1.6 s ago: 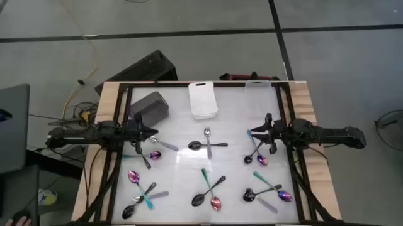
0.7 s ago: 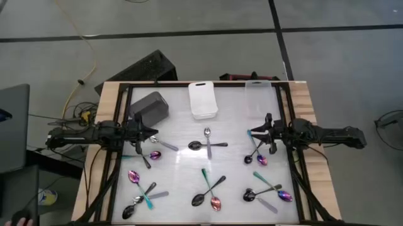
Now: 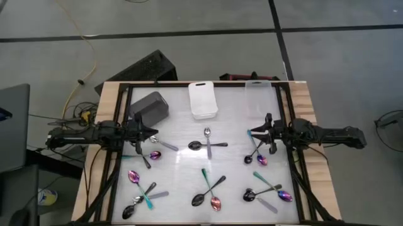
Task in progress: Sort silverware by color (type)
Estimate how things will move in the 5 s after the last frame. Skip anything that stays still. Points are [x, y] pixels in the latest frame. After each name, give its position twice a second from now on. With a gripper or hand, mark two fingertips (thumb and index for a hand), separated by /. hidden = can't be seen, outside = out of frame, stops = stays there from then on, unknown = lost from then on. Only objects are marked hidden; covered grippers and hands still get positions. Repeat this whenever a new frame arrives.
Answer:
small silver spoon: [164, 144] [164, 144] [164, 144] [164, 144] [164, 144] [164, 144] [164, 144] [165, 144] [165, 144] hidden [149, 110]
robot's left gripper: [158, 132]/[158, 132] [158, 132]/[158, 132] [159, 134]/[159, 134] [158, 127]/[158, 127] [169, 129]/[169, 129] [166, 136]/[166, 138] [166, 139]/[164, 145] [163, 143]/[162, 146] [170, 135]/[170, 135] [163, 109]/[163, 109] [149, 107]/[150, 108]

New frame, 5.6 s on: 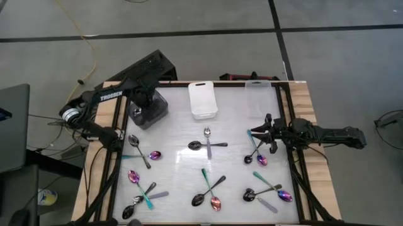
small silver spoon: [147, 106] [145, 99] [149, 98] [147, 95] [148, 96] [150, 97] [151, 95] stops
dark gray plastic container: [148, 109] [146, 102] [146, 100] [147, 99] [147, 99] [147, 99] [146, 99] stops
robot's left gripper: [145, 105]/[145, 106] [141, 97]/[142, 97] [149, 101]/[149, 101] [145, 95]/[145, 96] [143, 96]/[144, 96] [151, 99]/[152, 100] [153, 97]/[154, 97] [158, 101]/[159, 102] [158, 98]/[159, 98] [152, 95]/[152, 95] [151, 95]/[152, 96]

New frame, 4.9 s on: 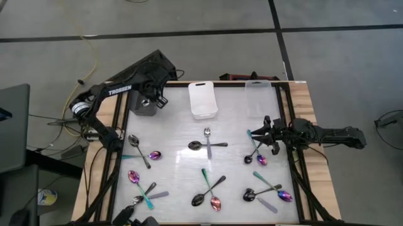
large black spoon: [207, 145] [207, 145] [207, 145] [207, 145] [207, 145] [207, 145] [207, 145] [204, 145] [199, 146] [200, 131] [246, 96]
small silver spoon: [208, 143] [208, 143] [208, 143] [208, 143] [208, 143] hidden hidden hidden hidden [215, 138] [215, 138]
robot's left gripper: [153, 96]/[153, 97] [146, 96]/[147, 96] [145, 95]/[148, 97] [148, 94]/[152, 98] [180, 121]/[180, 127] [180, 127]/[180, 133] stops
robot's right gripper: [252, 138]/[251, 133] [252, 138]/[251, 133] [252, 138]/[251, 134] [251, 138]/[250, 134] [241, 138]/[241, 133] [212, 147]/[212, 142] [202, 147]/[201, 142] [204, 149]/[204, 141] [199, 147]/[199, 147] [199, 130]/[199, 129] [242, 93]/[243, 93]

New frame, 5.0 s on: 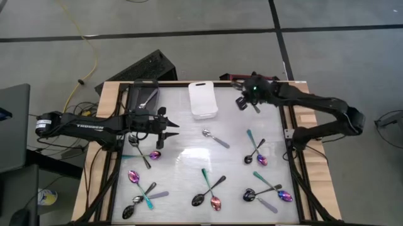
large black spoon: [246, 96] [259, 94] [258, 96] stops
iridescent purple and teal spoon: [257, 149] [257, 149] [257, 149] [257, 149] [257, 149] [257, 149] [257, 149] [257, 149] [256, 149] [251, 151] [246, 153]
robot's right gripper: [242, 93]/[243, 93] [255, 90]/[255, 90] [254, 92]/[256, 91] [254, 93]/[257, 91] [238, 117]/[240, 115] [229, 143]/[230, 139] [215, 145]/[217, 138] [248, 148]/[252, 142] [253, 147]/[257, 142] [254, 149]/[257, 147] [245, 149]/[245, 149]

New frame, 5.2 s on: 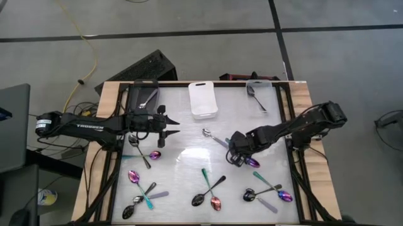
iridescent purple and teal spoon: [244, 154] [238, 149] [232, 142] [226, 128] [225, 122] [226, 107] [215, 97] [207, 88] [205, 89] [205, 91] [204, 92]
hand on the right: outside outside outside outside outside outside outside [224, 225]/[216, 220] [221, 224]/[213, 218] [218, 222]/[210, 214] [218, 222]/[210, 213]
robot's right gripper: [240, 151]/[241, 151] [234, 152]/[235, 151] [229, 140]/[229, 139] [222, 129]/[222, 128] [222, 123]/[222, 123] [223, 110]/[223, 109] [211, 99]/[211, 98] [205, 90]/[204, 89] [201, 94]/[200, 94] [203, 95]/[202, 95] [203, 97]/[202, 96]

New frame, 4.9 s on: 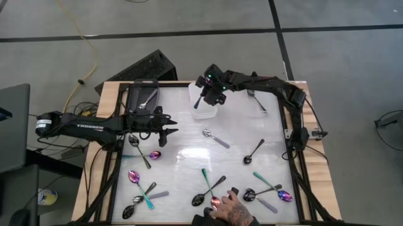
robot's left gripper: [178, 124]/[179, 129] [178, 124]/[179, 129] [178, 124]/[179, 129] [176, 130]/[176, 135] [157, 143]/[158, 148] [148, 153]/[149, 158] [146, 155]/[147, 160] [145, 155]/[146, 160] [147, 155]/[148, 161] [141, 154]/[142, 159] [140, 154]/[141, 157]
robot's right gripper: [202, 96]/[201, 95] [203, 97]/[200, 94] [212, 99]/[210, 94] [235, 135]/[235, 130] [239, 158]/[238, 152] [240, 162]/[239, 157] stops

